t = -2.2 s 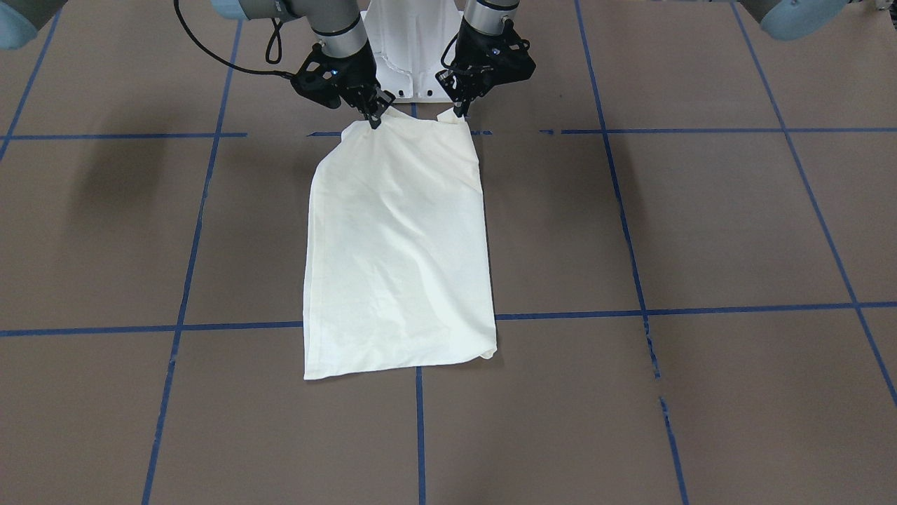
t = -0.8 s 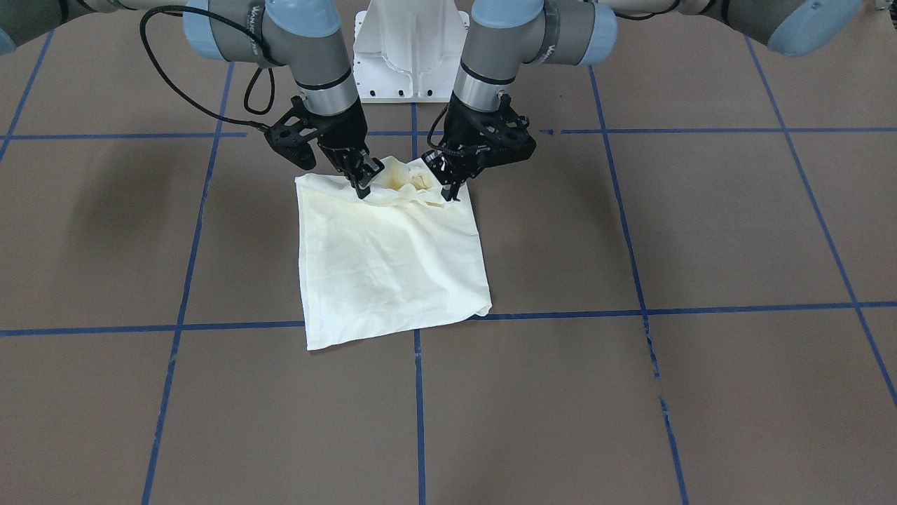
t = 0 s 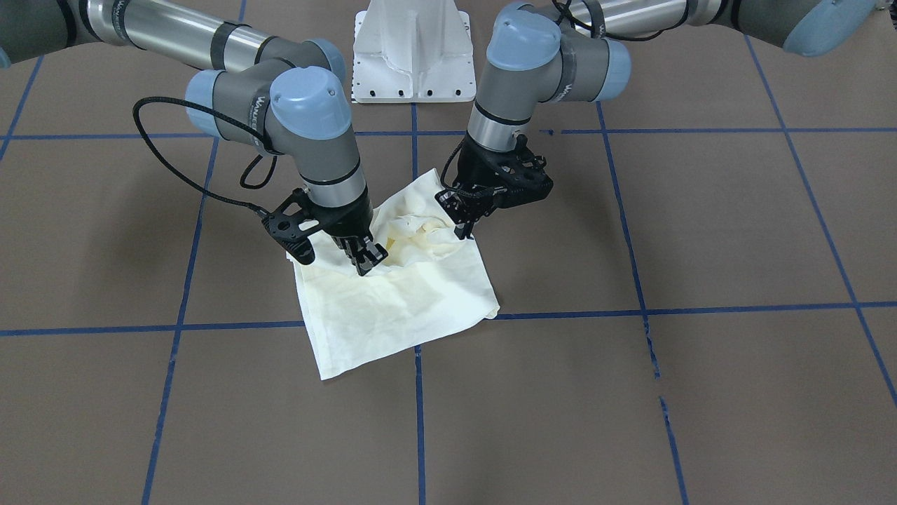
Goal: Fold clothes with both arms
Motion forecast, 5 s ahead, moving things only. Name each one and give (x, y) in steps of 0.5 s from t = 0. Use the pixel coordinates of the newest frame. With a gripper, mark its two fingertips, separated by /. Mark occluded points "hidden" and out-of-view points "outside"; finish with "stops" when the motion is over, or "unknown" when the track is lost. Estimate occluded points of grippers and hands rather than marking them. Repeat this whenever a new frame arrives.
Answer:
cream white garment: (397, 281) (397, 288) (398, 296) stops
robot's left gripper: (460, 235)/(459, 235) (471, 270)/(469, 270) (486, 294)/(485, 294) (500, 307)/(496, 308) (527, 321)/(512, 326) (536, 273)/(485, 280) (527, 250)/(475, 252) (519, 233)/(465, 230) (517, 225)/(463, 220) stops
robot's right gripper: (364, 267)/(362, 266) (374, 299)/(373, 298) (384, 323)/(379, 319) (397, 349)/(366, 323) (385, 363)/(345, 331) (390, 327)/(346, 300) (394, 283)/(348, 261) (385, 285)/(336, 271) (373, 297)/(322, 289) (366, 312)/(315, 304) (379, 315)/(327, 308)

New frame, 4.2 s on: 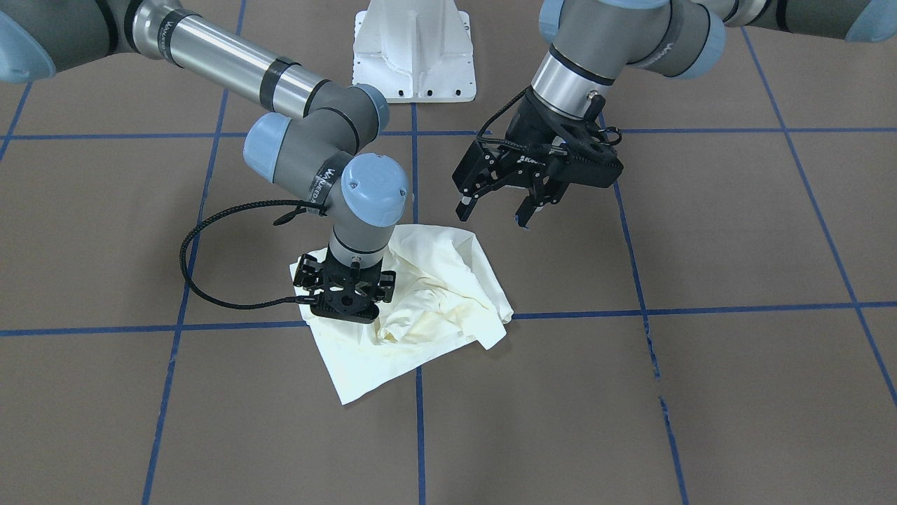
robot's left gripper: (516, 224)/(462, 218) (518, 223)/(464, 217) (521, 223)/(468, 217) (522, 220)/(468, 214) (521, 217)/(468, 210) (520, 216)/(467, 209) (518, 215)/(465, 208) (506, 212)/(456, 207) (475, 203)/(432, 202) (480, 251)/(439, 249) (476, 269)/(434, 261)
robot's right gripper: (366, 304)/(315, 295) (369, 317)/(318, 309) (381, 315)/(329, 307) (373, 327)/(321, 320) (375, 332)/(323, 324) (370, 345)/(317, 338) (339, 382)/(283, 377) (334, 398)/(272, 394) (308, 363)/(241, 357) (269, 309)/(201, 304) (265, 302)/(198, 297)

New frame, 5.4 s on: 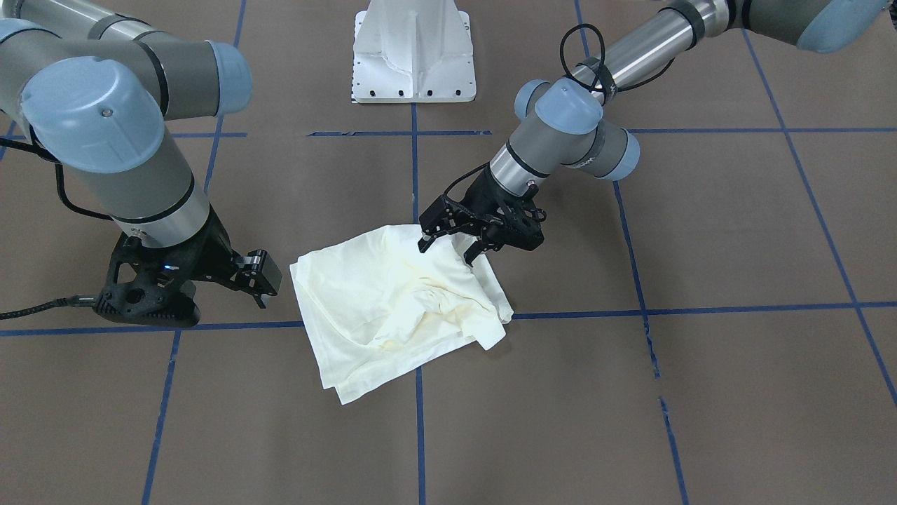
cream white garment: (397, 302) (397, 300) (397, 299) (397, 299) (397, 299) (397, 299) (397, 294) (397, 285) (398, 276) stops
robot's left gripper: (464, 261)/(421, 251) (453, 254)/(411, 243) (440, 229)/(400, 213) (448, 201)/(410, 184) (442, 190)/(405, 172) (471, 223)/(431, 207) (464, 244)/(423, 230) (442, 232)/(401, 217) (422, 198)/(383, 179) (427, 163)/(390, 140) (480, 189)/(443, 164)
robot's right gripper: (265, 302)/(197, 297) (262, 303)/(195, 297) (258, 304)/(191, 298) (255, 305)/(188, 299) (252, 306)/(185, 300) (254, 306)/(187, 300) (254, 306)/(187, 299) (252, 306)/(185, 299) (247, 306)/(180, 299) (242, 303)/(176, 296) (225, 282)/(159, 276)

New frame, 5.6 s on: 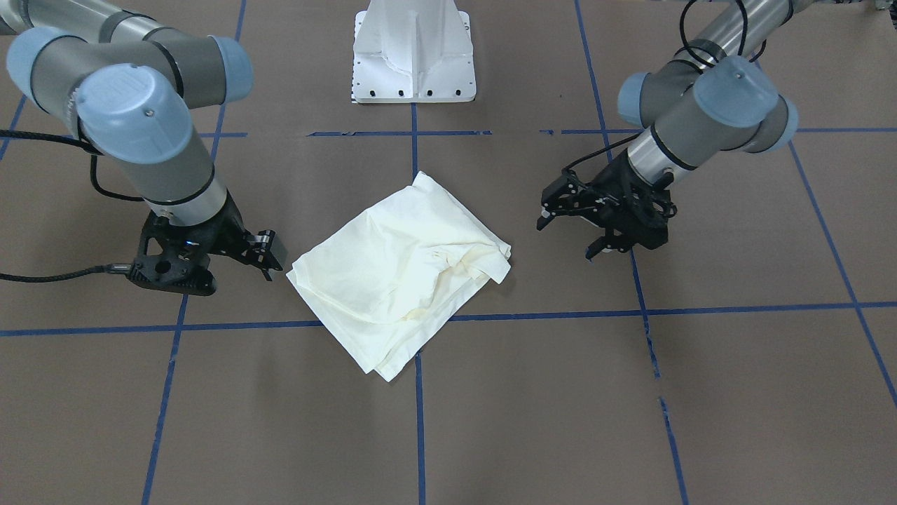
robot's left gripper: (583, 254)/(538, 227) (648, 278)/(599, 250) (658, 281)/(609, 253) (659, 282)/(610, 254) (659, 282)/(609, 254) (660, 283)/(610, 255) (661, 284)/(611, 257) (661, 286)/(611, 259) (680, 289)/(630, 261) (793, 295)/(736, 270) outside/(857, 257)
robot's right gripper: (268, 274)/(208, 267) (339, 308)/(284, 294) (408, 317)/(358, 299) (432, 310)/(389, 292) (429, 311)/(395, 296) (411, 308)/(409, 308) (396, 326)/(395, 326) (389, 341)/(387, 341) (412, 345)/(375, 328) (289, 304)/(231, 284) (38, 273)/outside

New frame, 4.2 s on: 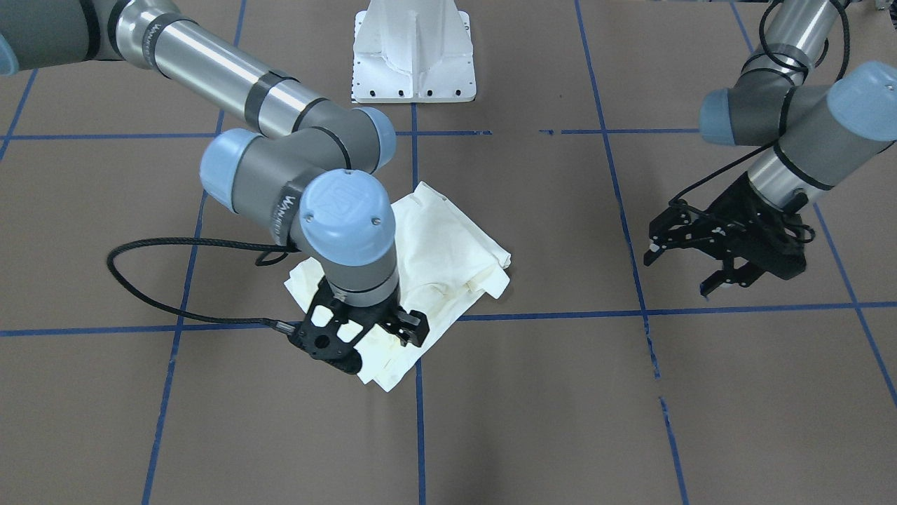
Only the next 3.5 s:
robot's left gripper: (716, 292)/(664, 265) (852, 290)/(791, 268) outside/(878, 239) outside outside outside outside outside
robot's right gripper: (389, 333)/(337, 308) (186, 291)/(121, 279) outside outside outside outside stops

